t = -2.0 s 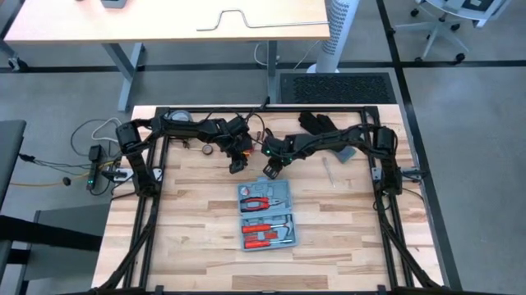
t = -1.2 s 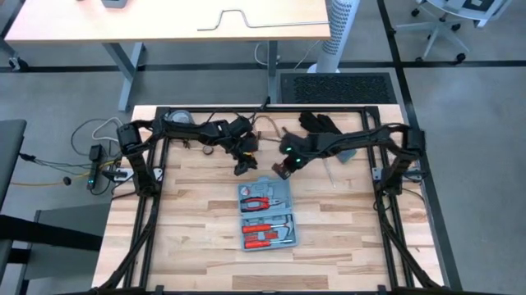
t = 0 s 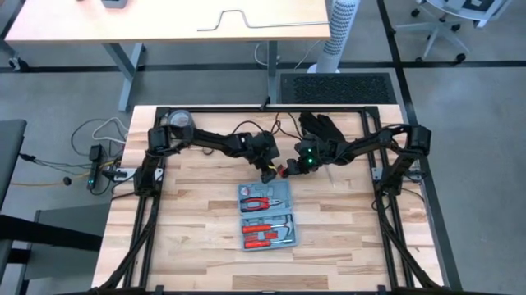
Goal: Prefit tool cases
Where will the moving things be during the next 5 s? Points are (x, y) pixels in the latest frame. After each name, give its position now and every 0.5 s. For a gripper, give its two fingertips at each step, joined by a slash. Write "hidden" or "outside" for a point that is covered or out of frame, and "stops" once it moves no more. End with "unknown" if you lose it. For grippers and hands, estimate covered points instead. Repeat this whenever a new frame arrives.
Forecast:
blue plastic tool case: (266, 215) (266, 215) (266, 215) (266, 215) (266, 215) (267, 215) (272, 217) (277, 218) (282, 222) stops
hex key set in red holder: (281, 171) (283, 171) (285, 171) (286, 167) (285, 164) (276, 183) (275, 186) (275, 188) (287, 190) (285, 195) (286, 194)
left gripper: (276, 169)/(272, 172) (279, 170)/(275, 174) (281, 169)/(277, 173) (275, 166)/(271, 169) (252, 158)/(249, 161) (240, 180)/(237, 182) (244, 185)/(241, 187) (247, 190)/(245, 192) (256, 186)/(253, 189) stops
right gripper: (284, 169)/(285, 174) (284, 169)/(286, 174) (285, 168)/(287, 173) (287, 164)/(289, 168) (285, 160)/(288, 165) (276, 180)/(279, 184) (275, 182)/(279, 186) (275, 185)/(279, 189) (286, 187)/(290, 190) (284, 192)/(289, 195) (284, 191)/(289, 194)

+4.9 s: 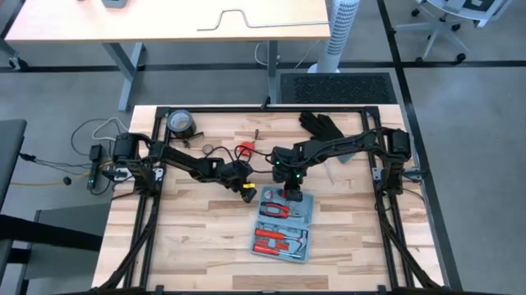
blue plastic tool case: (283, 225) (283, 223) (284, 220) (285, 217) (285, 217) (284, 217) (285, 218) (285, 218) (279, 220) (275, 215) (273, 212)
hex key set in red holder: (286, 194) (286, 194) (287, 191) (288, 189) (288, 189) (288, 189) (288, 189) (288, 189) (279, 192) (270, 188) (268, 186)
left gripper: (256, 185)/(253, 188) (256, 186)/(253, 189) (256, 187)/(253, 190) (259, 186)/(256, 189) (261, 186)/(258, 188) (261, 186)/(258, 188) (263, 183)/(259, 186) (257, 178)/(254, 180) (250, 192)/(247, 194) (247, 192)/(243, 194) (239, 183)/(236, 185)
right gripper: (284, 191)/(289, 194) (284, 190)/(289, 194) (286, 188)/(291, 191) (285, 189)/(289, 192) (285, 189)/(288, 192) (283, 187)/(286, 190) (290, 189)/(293, 192) (305, 199)/(307, 202) (290, 200)/(293, 202) (282, 190)/(284, 193) (285, 182)/(287, 184)

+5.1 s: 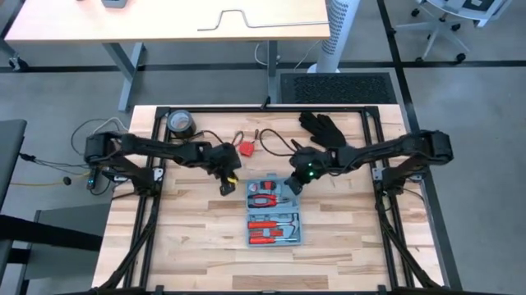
left gripper: (238, 181)/(234, 183) (243, 154)/(235, 155) (250, 147)/(239, 149) (252, 143)/(241, 148) (254, 141)/(242, 146) (256, 139)/(243, 145) (257, 139)/(243, 145) (256, 139)/(242, 146) (257, 140)/(242, 147) stops
right gripper: (285, 180)/(288, 183) (285, 175)/(288, 177) (284, 174)/(286, 176) (284, 174)/(286, 176) (284, 174)/(286, 176) (284, 174)/(286, 176) (284, 173)/(286, 175) (284, 171)/(286, 173) stops

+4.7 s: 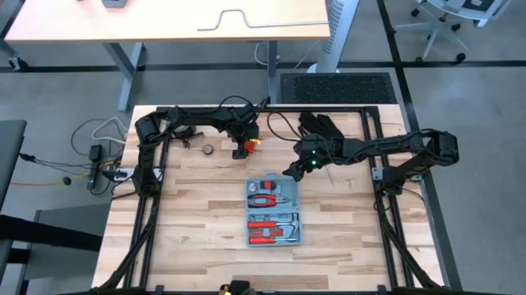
red tape measure: (248, 146) (249, 146) (250, 145) (269, 167) (278, 184) hidden hidden hidden (288, 188) stops
left gripper: (260, 143)/(243, 147) (260, 143)/(245, 147) (257, 141)/(246, 147) (274, 170)/(263, 170) (277, 191)/(268, 182) (282, 203)/(276, 190) (284, 206)/(278, 192) (286, 202)/(280, 190) (289, 196)/(283, 186) (285, 197)/(280, 188) (280, 198)/(277, 192)
right gripper: (284, 170)/(286, 173) (283, 165)/(286, 168) (290, 161)/(292, 163) (302, 166)/(304, 168) (308, 179)/(310, 181) (308, 182)/(310, 185) (308, 184)/(309, 186) (306, 183)/(308, 186) (305, 181)/(307, 184) (299, 176)/(300, 178) (293, 171)/(295, 174)

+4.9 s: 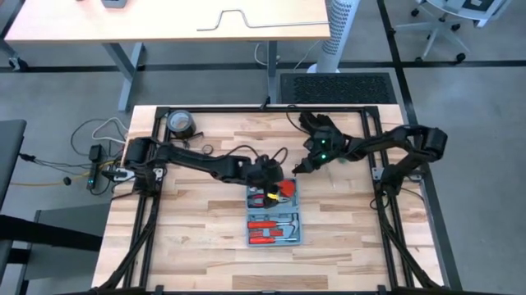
red tape measure: (287, 188) (288, 188) (288, 182) (288, 176) (284, 172) (264, 178) (273, 183) (283, 189) (289, 193) stops
left gripper: (280, 198)/(277, 191) (279, 197)/(275, 196) (278, 201)/(275, 200) (277, 204)/(274, 205) (275, 210)/(272, 211) (268, 225)/(265, 226) (269, 222)/(265, 224) stops
right gripper: (293, 170)/(294, 173) (295, 174)/(297, 176) (293, 169)/(295, 171) (292, 164)/(293, 166) (287, 162)/(288, 164) (270, 172)/(272, 175) (276, 176)/(278, 179) (281, 181)/(283, 183) (286, 188)/(288, 190) (290, 197)/(293, 200) (297, 200)/(299, 202)

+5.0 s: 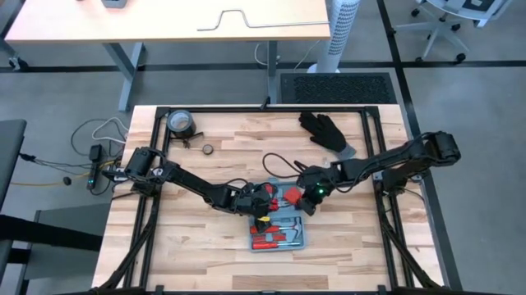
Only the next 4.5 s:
red tape measure: (293, 195) (293, 195) (293, 193) (294, 195) (295, 194) (295, 194) (294, 189) (292, 183) stops
left gripper: (270, 219)/(266, 220) (270, 219)/(266, 220) (270, 219)/(267, 220) (278, 211)/(275, 212) (283, 210)/(279, 212) (287, 210)/(284, 211) (290, 207)/(287, 208) (292, 201)/(289, 203) (292, 198)/(289, 200) (289, 194)/(286, 196)
right gripper: (297, 200)/(299, 202) (293, 206)/(295, 209) (290, 203)/(293, 206) (295, 193)/(298, 195) (299, 190)/(301, 192) (302, 187)/(304, 189) (304, 182)/(305, 184) (301, 174)/(303, 176) (297, 172)/(299, 174) (298, 177)/(300, 179)

